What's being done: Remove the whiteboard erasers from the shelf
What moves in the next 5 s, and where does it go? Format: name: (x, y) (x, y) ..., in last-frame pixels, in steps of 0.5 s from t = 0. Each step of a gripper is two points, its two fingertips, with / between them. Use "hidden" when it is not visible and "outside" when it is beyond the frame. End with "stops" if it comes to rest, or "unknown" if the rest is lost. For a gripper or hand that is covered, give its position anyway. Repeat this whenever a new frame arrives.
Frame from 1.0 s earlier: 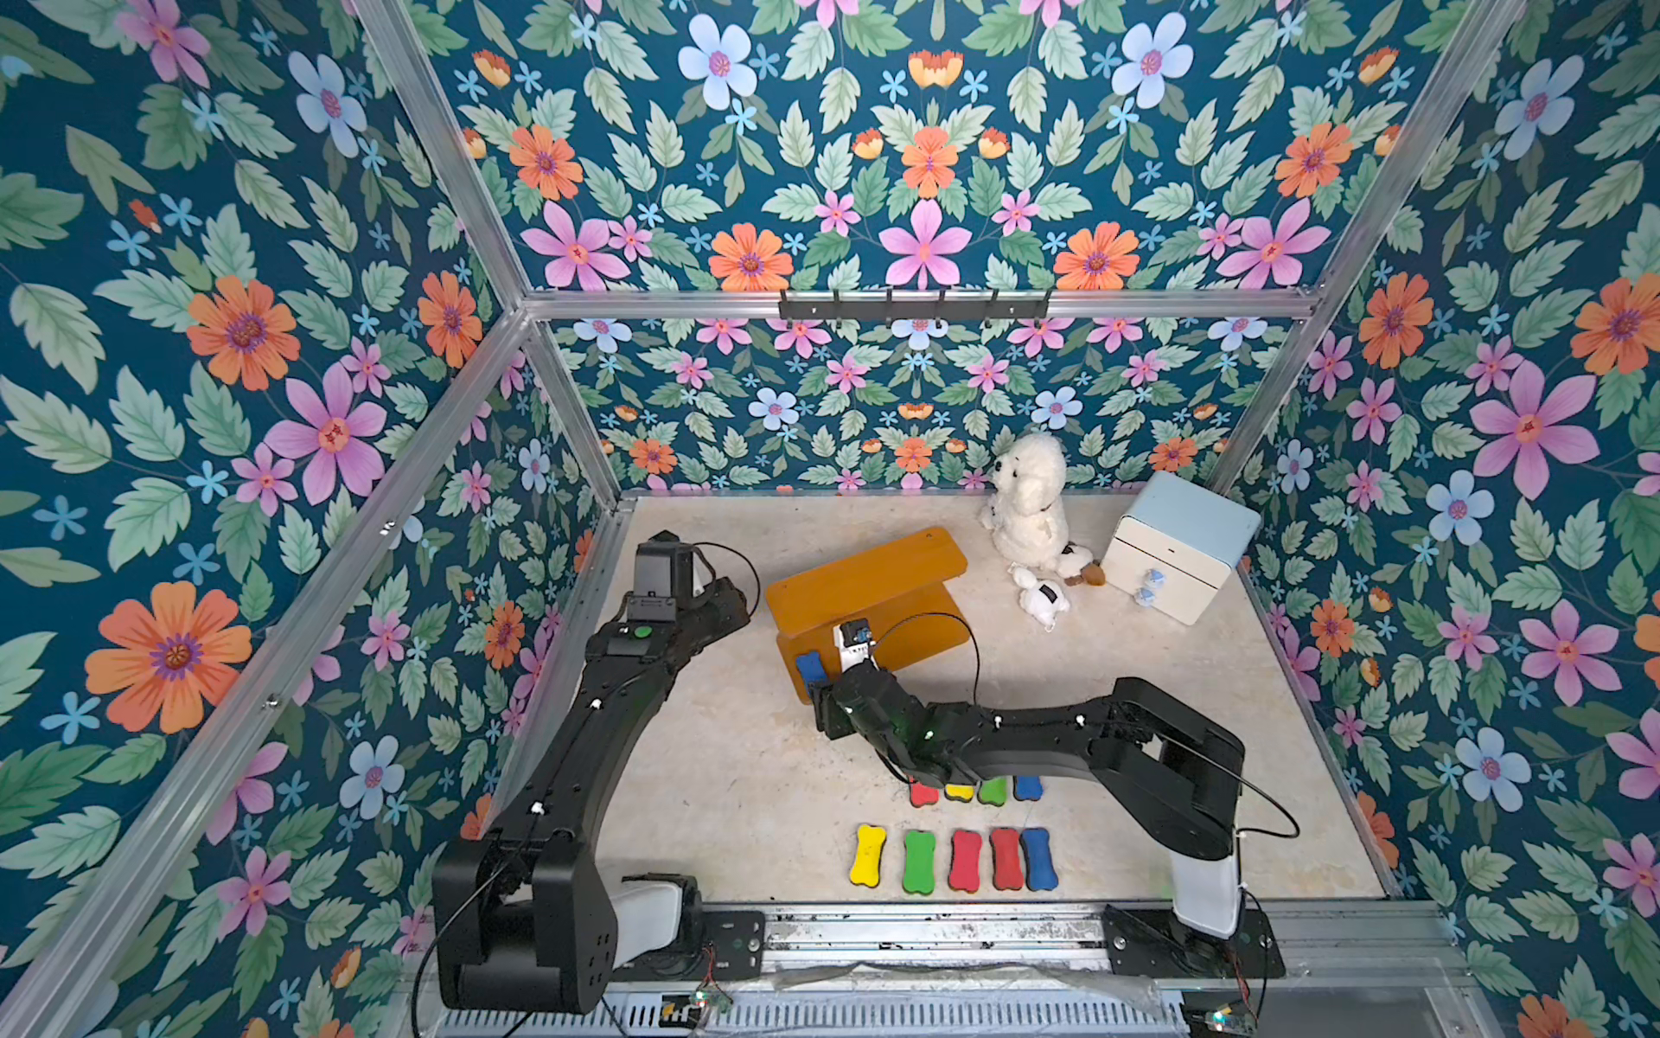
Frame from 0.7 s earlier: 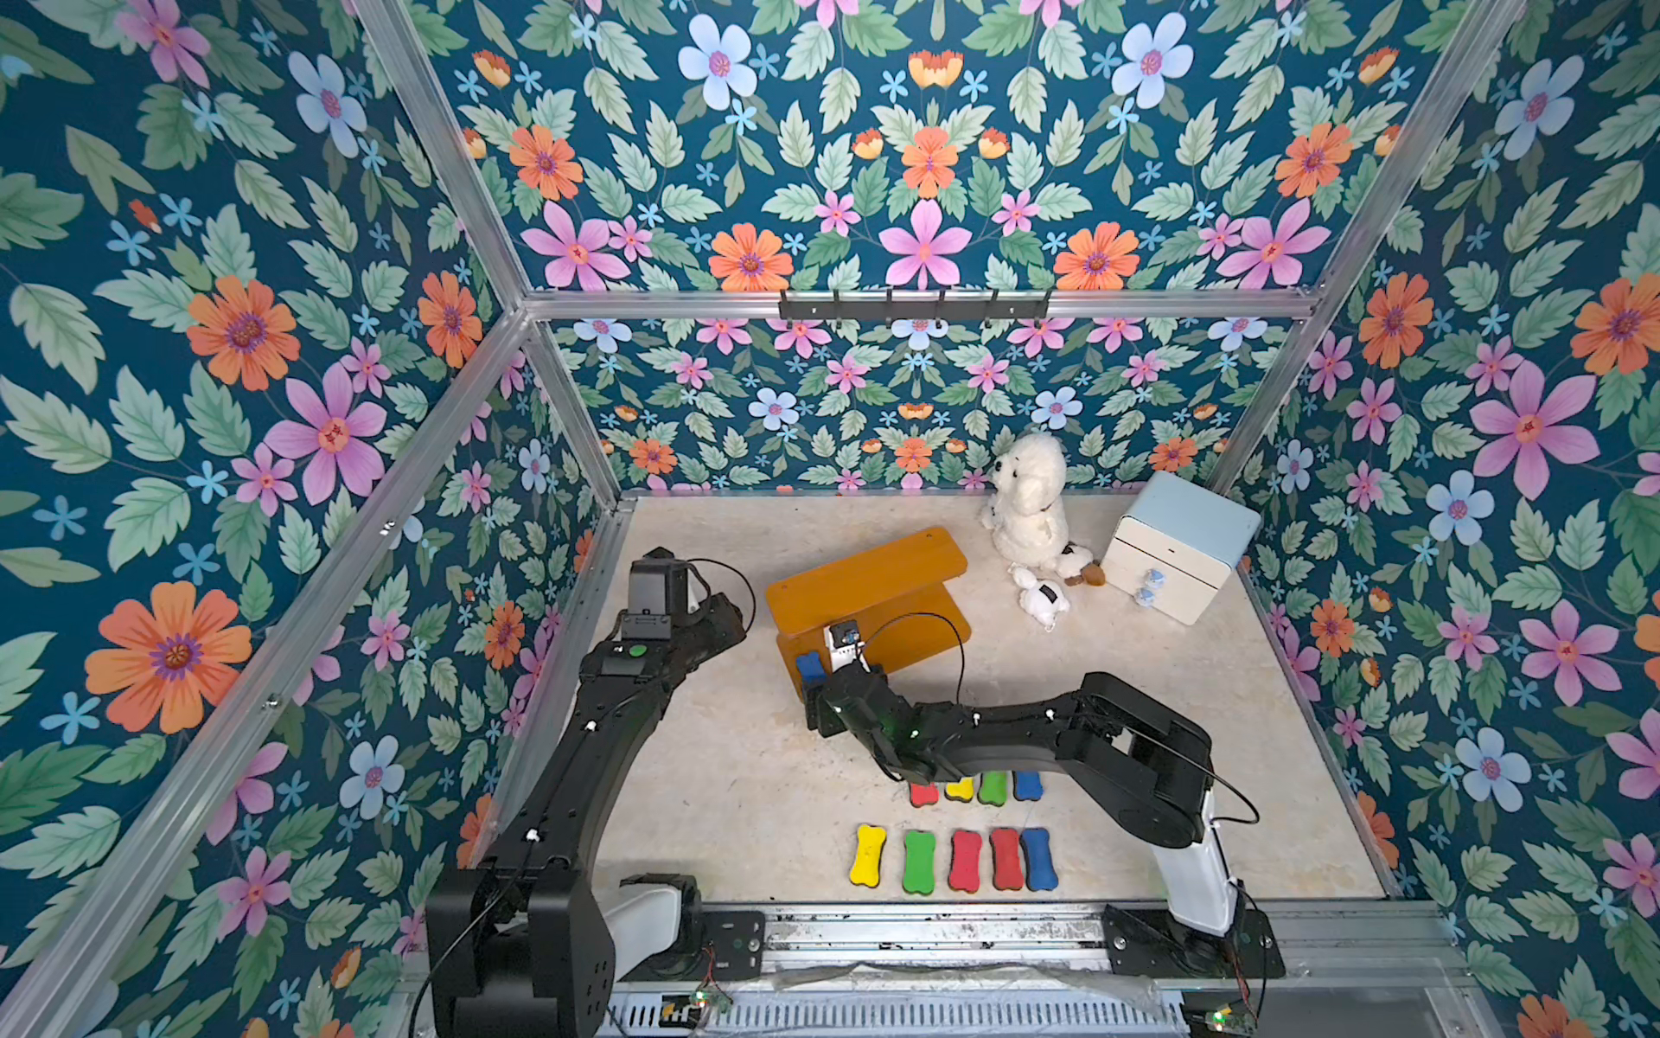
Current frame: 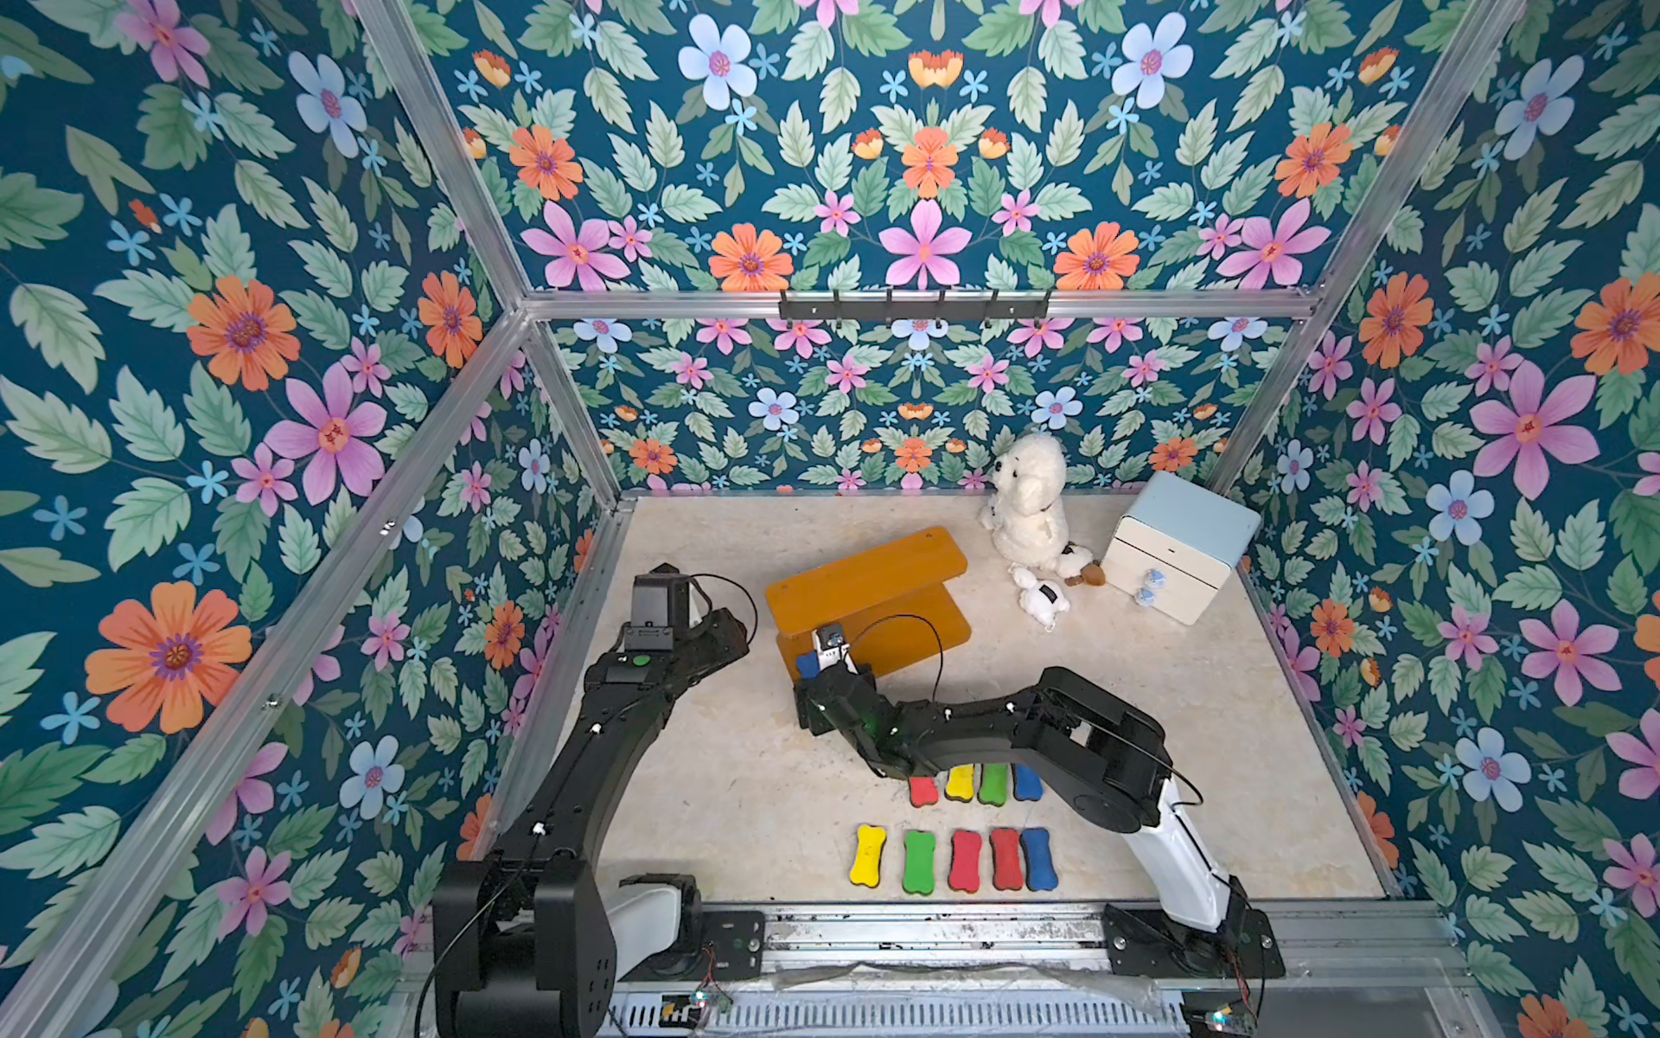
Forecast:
blue whiteboard eraser: (814, 672) (814, 671) (814, 667) (822, 731) (853, 763) hidden hidden hidden hidden hidden hidden
robot's right gripper: (799, 682)/(841, 668) (808, 680)/(836, 671) (812, 676)/(832, 670) (819, 747)/(841, 747) (848, 775)/(870, 778) (861, 779)/(883, 783) (863, 778)/(889, 783) (854, 778)/(885, 783) (844, 746)/(863, 747) (844, 754)/(856, 754) (833, 755)/(845, 754)

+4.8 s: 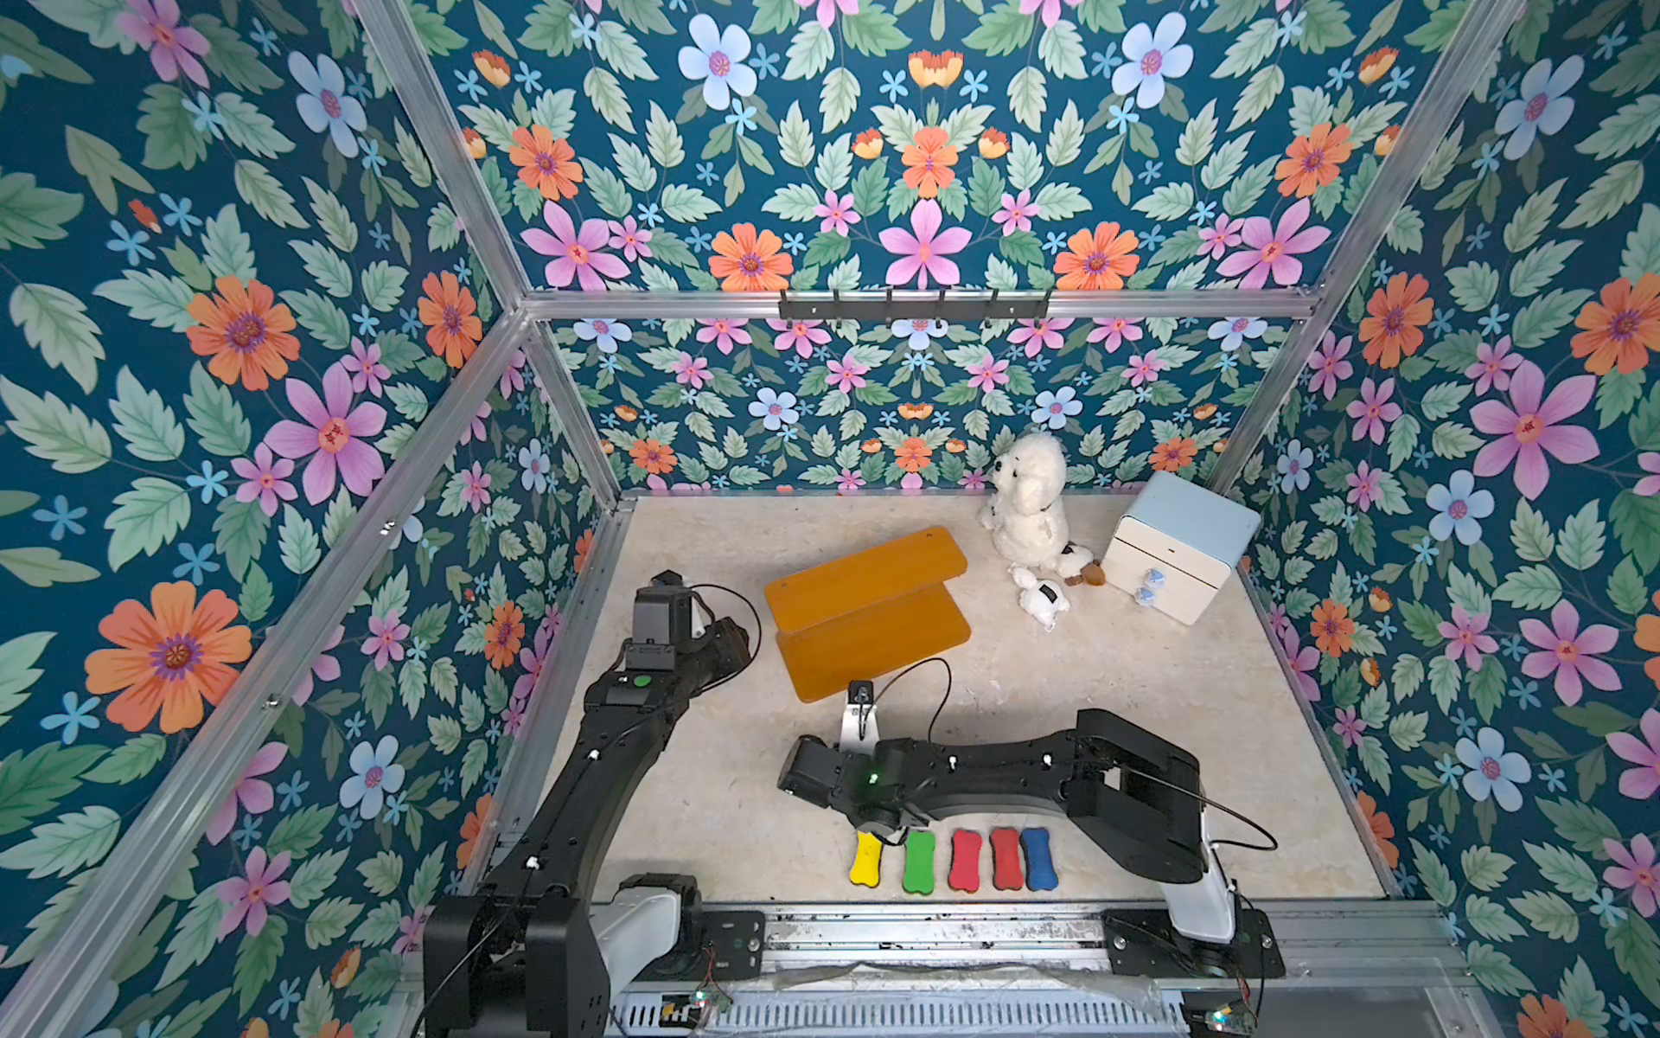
robot's left gripper: (717, 650)/(746, 636) (717, 650)/(745, 636) (717, 650)/(746, 637) (717, 651)/(745, 637) (716, 649)/(745, 635) (702, 638)/(737, 621) (668, 642)/(727, 614) (662, 648)/(724, 632) (673, 618)/(735, 610) (684, 604)/(746, 602) (680, 636)/(743, 640)
robot's right gripper: (846, 754)/(857, 754) (841, 768)/(853, 767) (842, 771)/(854, 771) (844, 772)/(856, 771) (825, 750)/(846, 749) (905, 678)/(955, 676) (1052, 637)/(1121, 649) (1139, 650)/(1211, 669) (1146, 634)/(1215, 653) (1145, 625)/(1208, 642) (1143, 627)/(1205, 642)

